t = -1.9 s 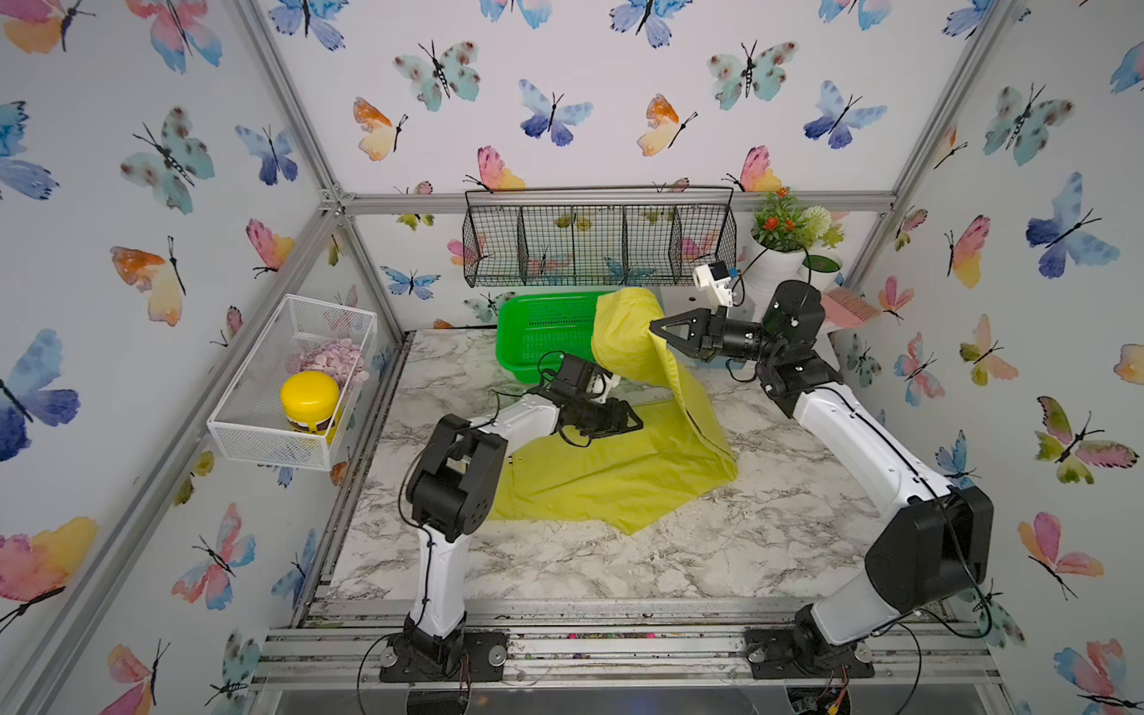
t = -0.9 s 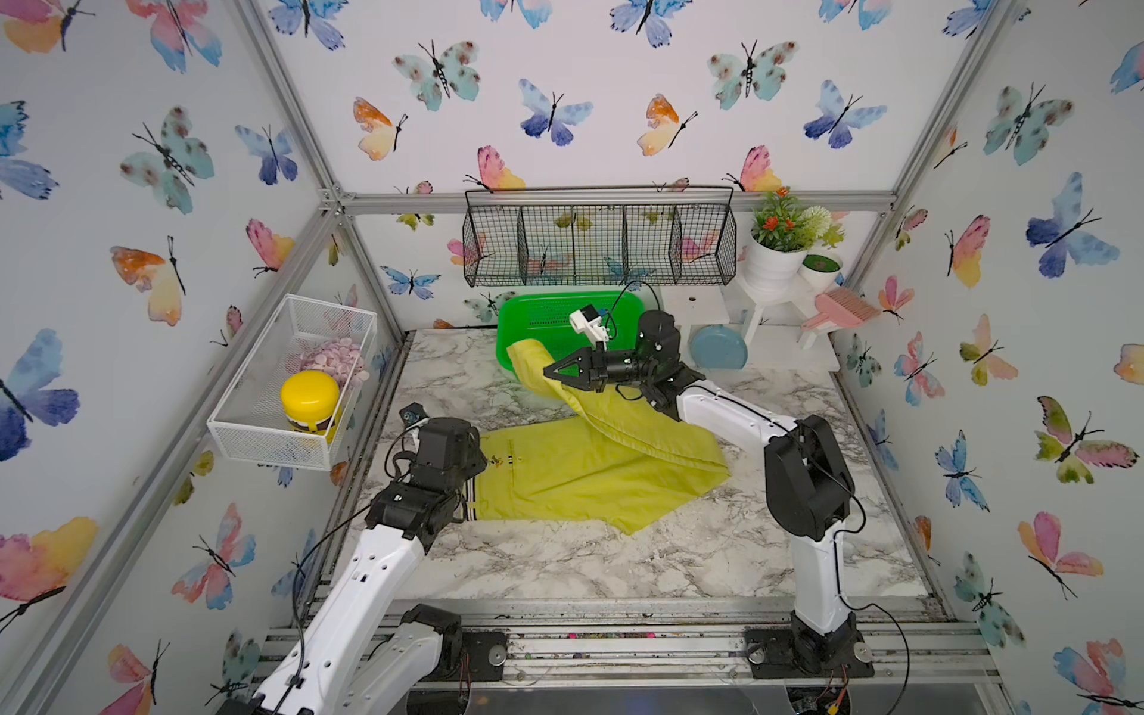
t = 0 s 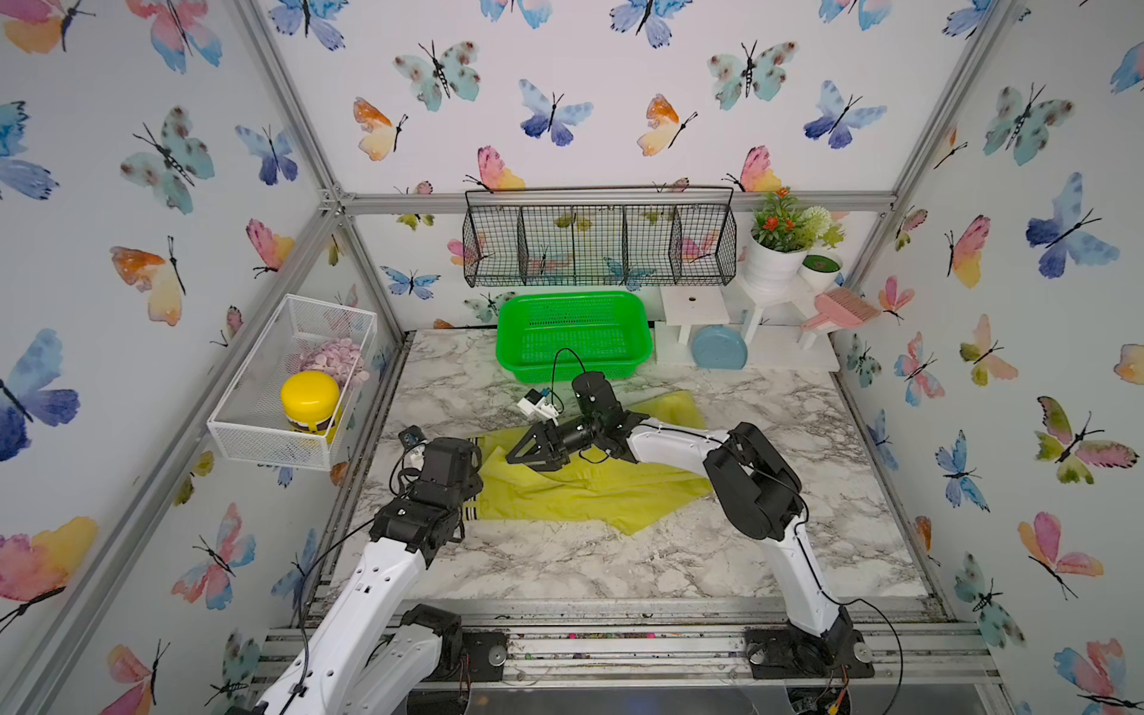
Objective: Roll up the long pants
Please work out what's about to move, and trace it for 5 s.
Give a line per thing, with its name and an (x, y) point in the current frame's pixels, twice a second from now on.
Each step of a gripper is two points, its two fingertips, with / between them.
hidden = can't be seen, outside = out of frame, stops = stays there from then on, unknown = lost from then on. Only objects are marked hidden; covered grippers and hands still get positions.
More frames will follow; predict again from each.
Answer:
robot's left gripper: (434, 482)/(464, 465) (444, 466)/(473, 449) (464, 478)/(493, 450) (477, 497)/(492, 460) (497, 467)/(497, 465) (484, 431)/(485, 429) (454, 505)/(481, 477) (456, 446)/(486, 423) (542, 471)/(565, 451) (524, 465)/(549, 443) (538, 433)/(566, 414)
robot's right gripper: (510, 458)/(516, 467) (530, 445)/(541, 453) (620, 371)/(641, 376) (633, 393)/(657, 398) (643, 398)/(668, 402) (646, 406)/(671, 410) (650, 413)/(676, 416) (649, 443)/(664, 445) (668, 465)/(680, 473) (680, 459)/(694, 471) (692, 408)/(711, 421)

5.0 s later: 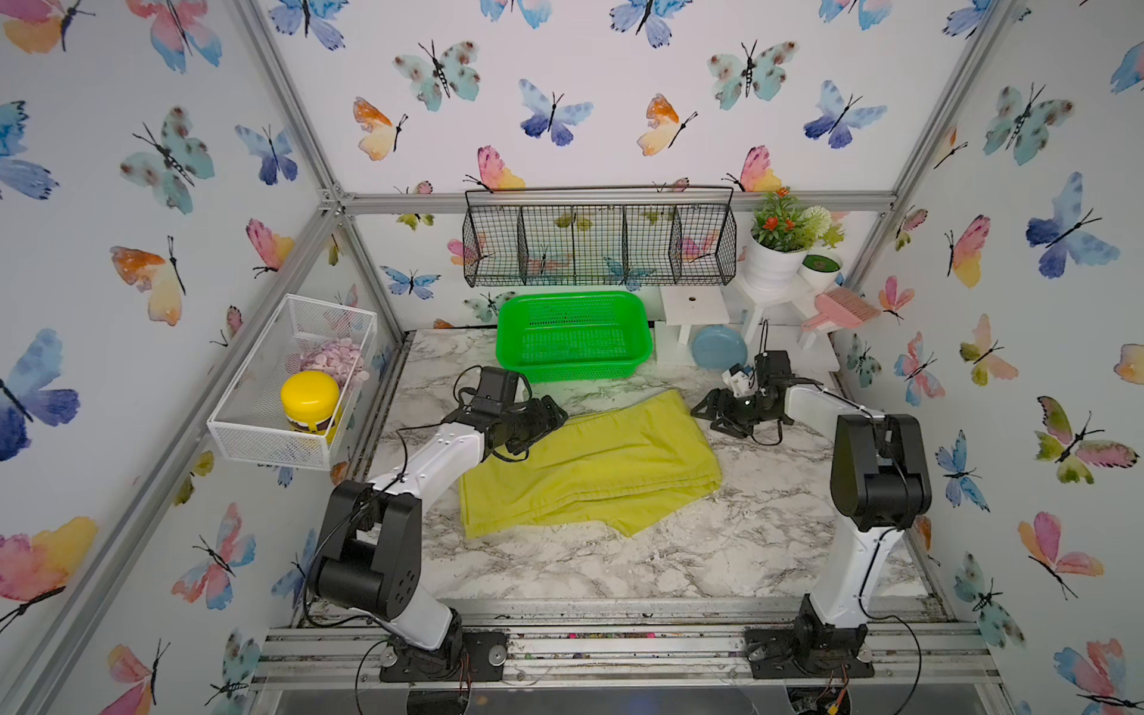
robot's left gripper: (538, 434)/(566, 415) (538, 449)/(566, 430) (541, 455)/(569, 436) (542, 460)/(570, 441) (543, 461)/(571, 442) (543, 461)/(571, 442) (545, 459)/(572, 442) (602, 416)/(625, 406) (630, 414)/(631, 414) (631, 437)/(631, 436) (629, 434)/(630, 434)
robot's right gripper: (691, 413)/(711, 426) (682, 422)/(696, 435) (677, 443)/(680, 446) (687, 423)/(690, 423) (663, 440)/(672, 436) (641, 452)/(662, 448) (627, 465)/(646, 465) (627, 460)/(645, 463) (631, 460)/(644, 463) (629, 460)/(644, 462) (681, 422)/(701, 431)

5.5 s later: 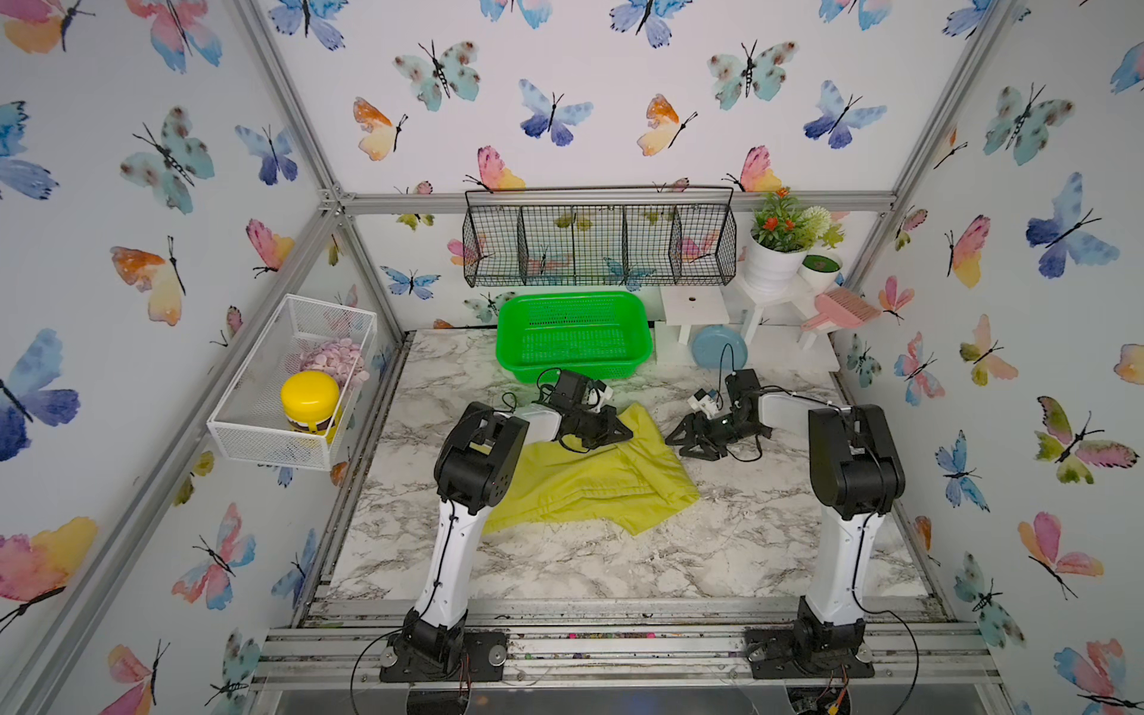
yellow-green long pants: (583, 472) (579, 472) (590, 468) (612, 454) (634, 439) (642, 434) (634, 438) (636, 441) (644, 443) stops
robot's left gripper: (628, 434)/(629, 433) (626, 434)/(626, 434) (619, 424)/(620, 424) (607, 432)/(608, 432) (609, 431)/(609, 431) (610, 431)/(610, 431) (611, 431)/(611, 431) (613, 430)/(613, 430) (660, 376)/(661, 376) (668, 424)/(668, 423) (666, 427)/(666, 427)
robot's right gripper: (666, 443)/(681, 454) (642, 459)/(645, 462) (665, 457)/(669, 457) (734, 421)/(739, 421) (704, 417)/(709, 415) (672, 403)/(676, 401) (634, 425)/(654, 422) (640, 438)/(655, 443) (649, 437)/(659, 445) (659, 452)/(669, 459) (696, 398)/(711, 410)

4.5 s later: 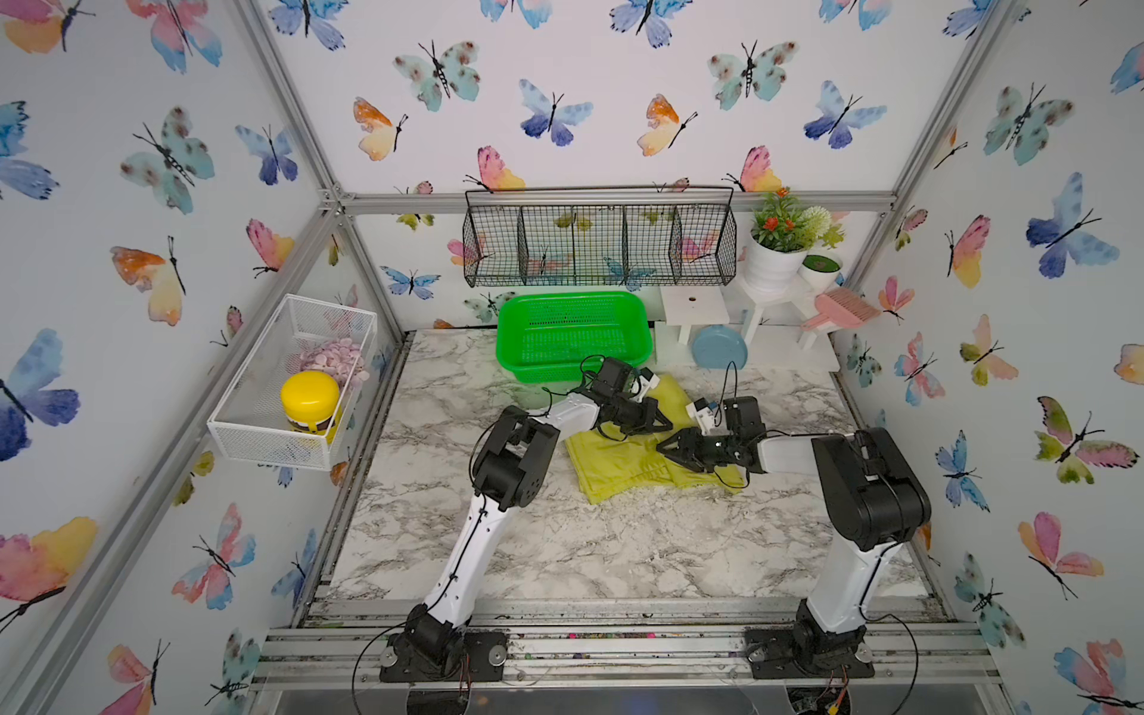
yellow-green long pants: (652, 445) (652, 445) (652, 445) (644, 445) (647, 445) (664, 446) (657, 447) (638, 453) (617, 459) (606, 459) (602, 459)
robot's left gripper: (668, 424)/(668, 423) (666, 427)/(666, 427) (666, 427)/(666, 426) (664, 426)/(664, 426) (658, 428)/(658, 427) (631, 436)/(632, 435) (630, 437)/(630, 437) (630, 436)/(630, 436) (598, 438)/(599, 438) (562, 449)/(563, 449) (566, 477)/(567, 476)
robot's right gripper: (659, 451)/(669, 459) (696, 399)/(711, 410) (696, 416)/(708, 430) (666, 418)/(672, 428) (666, 428)/(669, 430) (703, 427)/(709, 427) (658, 421)/(664, 419) (621, 440)/(637, 436) (601, 452)/(617, 450) (592, 453)/(604, 453) (594, 454)/(600, 454)

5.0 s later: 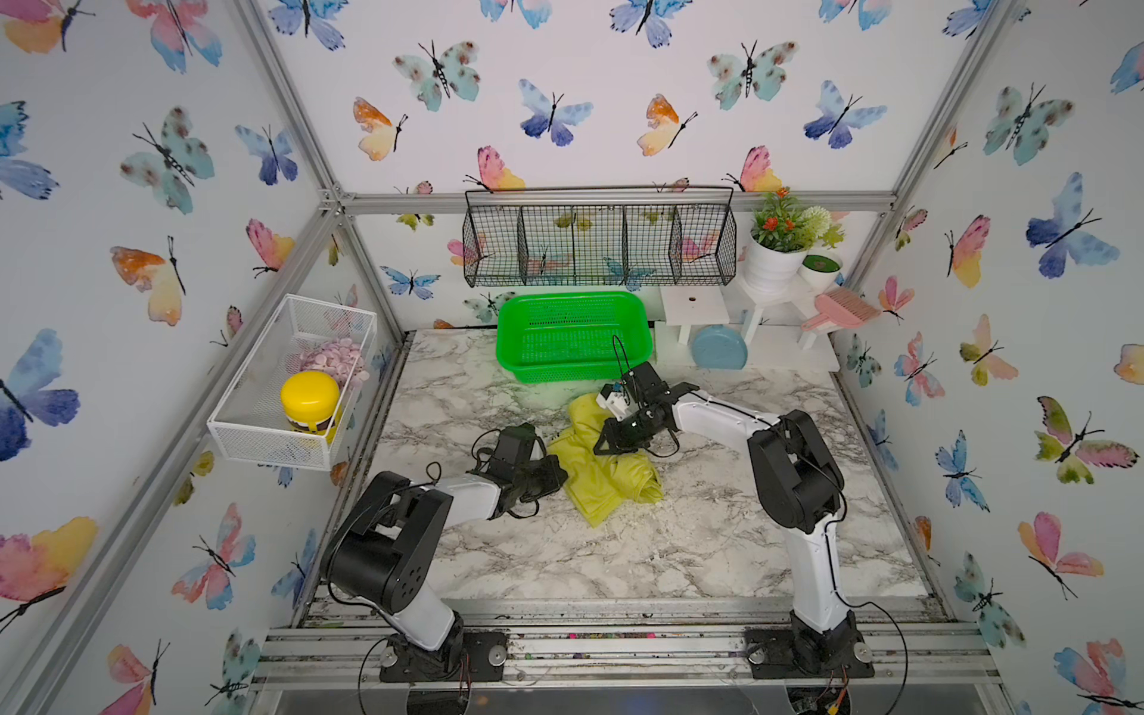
yellow-green long pants: (602, 459) (608, 459) (604, 458) (593, 471) (588, 478) (590, 478) (594, 477) (600, 474) (604, 465) stops
robot's left gripper: (566, 477)/(567, 476) (597, 466)/(597, 465) (598, 464)/(599, 464) (583, 468)/(584, 468) (538, 425)/(539, 425) (561, 451)/(561, 451) (574, 459)/(574, 458) (583, 451)/(584, 450) (590, 441)/(591, 441) stops
robot's right gripper: (594, 454)/(600, 454) (593, 453)/(599, 453) (586, 450)/(592, 450) (572, 468)/(585, 466) (561, 486)/(572, 486) (563, 481)/(574, 482) (567, 466)/(581, 467) (631, 414)/(646, 421) (622, 424)/(632, 434) (634, 419)/(641, 442) (616, 407)/(629, 422)

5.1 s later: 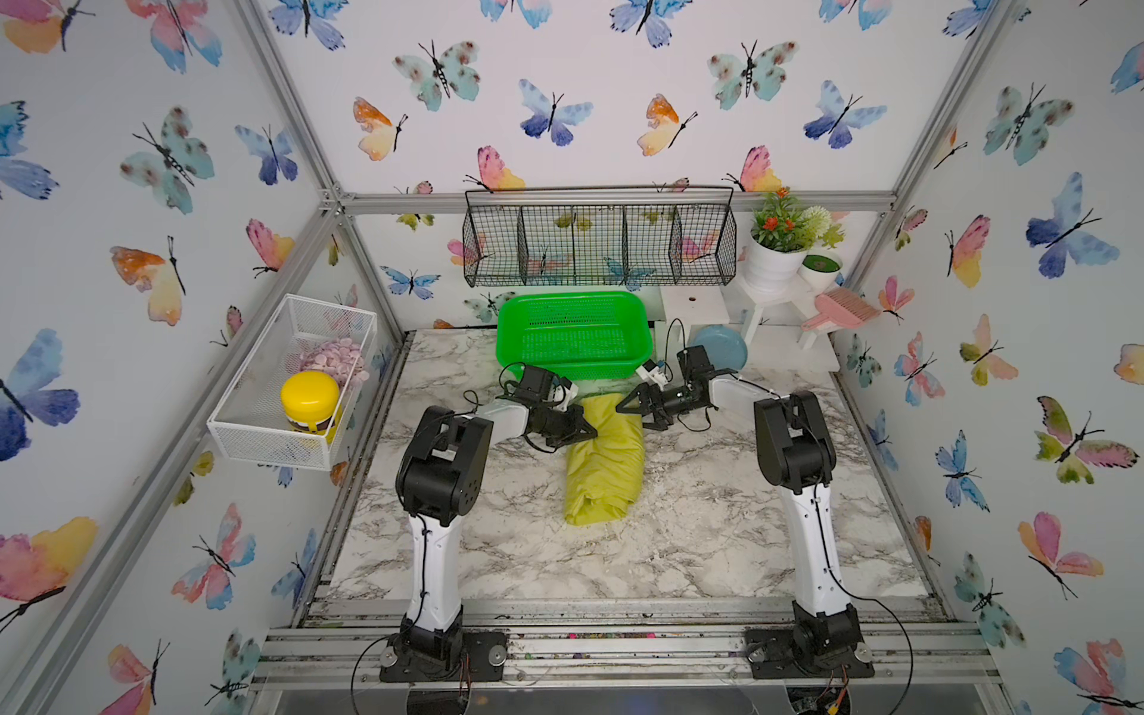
yellow-green long pants: (604, 458) (600, 451) (595, 453) (592, 433) (593, 421) (595, 419) (611, 420) (618, 421) (595, 418) (603, 376) (579, 340)
robot's left gripper: (595, 435)/(595, 435) (600, 426)/(601, 425) (590, 418)/(592, 418) (585, 422)/(609, 427) (587, 428)/(618, 459) (612, 421)/(626, 458) (635, 424)/(645, 454) (641, 432)/(643, 438) (620, 432)/(622, 439) (627, 372)/(629, 379) (601, 327)/(602, 334)
robot's right gripper: (616, 410)/(628, 424) (622, 429)/(624, 430) (627, 439)/(631, 444) (635, 430)/(637, 439) (636, 423)/(639, 431) (637, 424)/(640, 432) (656, 430)/(659, 438) (670, 423)/(679, 449) (712, 415)/(722, 445) stops

